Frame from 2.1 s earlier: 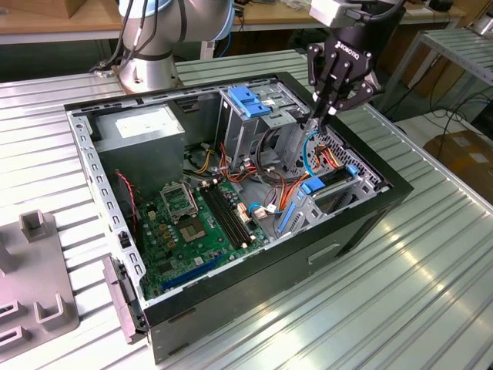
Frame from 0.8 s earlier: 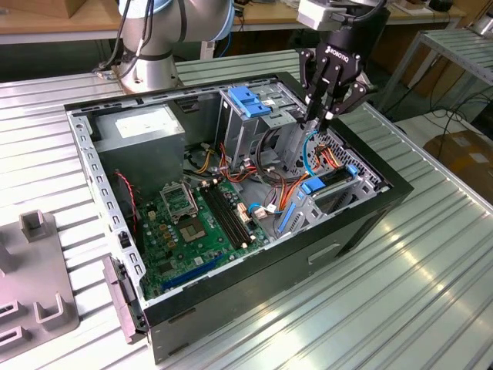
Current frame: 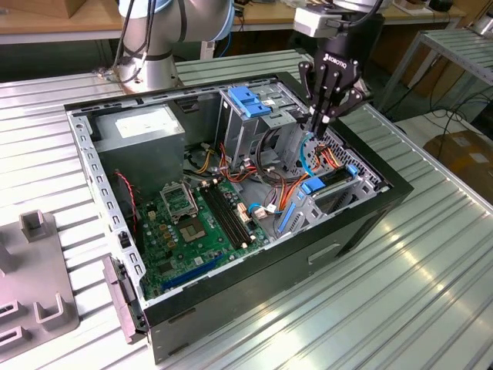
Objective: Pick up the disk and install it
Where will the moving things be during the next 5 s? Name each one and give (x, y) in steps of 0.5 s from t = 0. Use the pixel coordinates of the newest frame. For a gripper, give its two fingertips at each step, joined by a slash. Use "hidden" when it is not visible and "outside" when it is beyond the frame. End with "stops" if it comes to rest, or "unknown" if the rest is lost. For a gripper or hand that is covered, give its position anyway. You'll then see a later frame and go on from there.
gripper: (314, 125)/(318, 128) (317, 138)/(324, 143) (319, 141)/(323, 143) (320, 142)/(322, 143) (321, 144)/(324, 146) (324, 149)/(327, 151) (327, 153)/(330, 155) (332, 159)/(335, 161) (332, 162)/(334, 164) stops

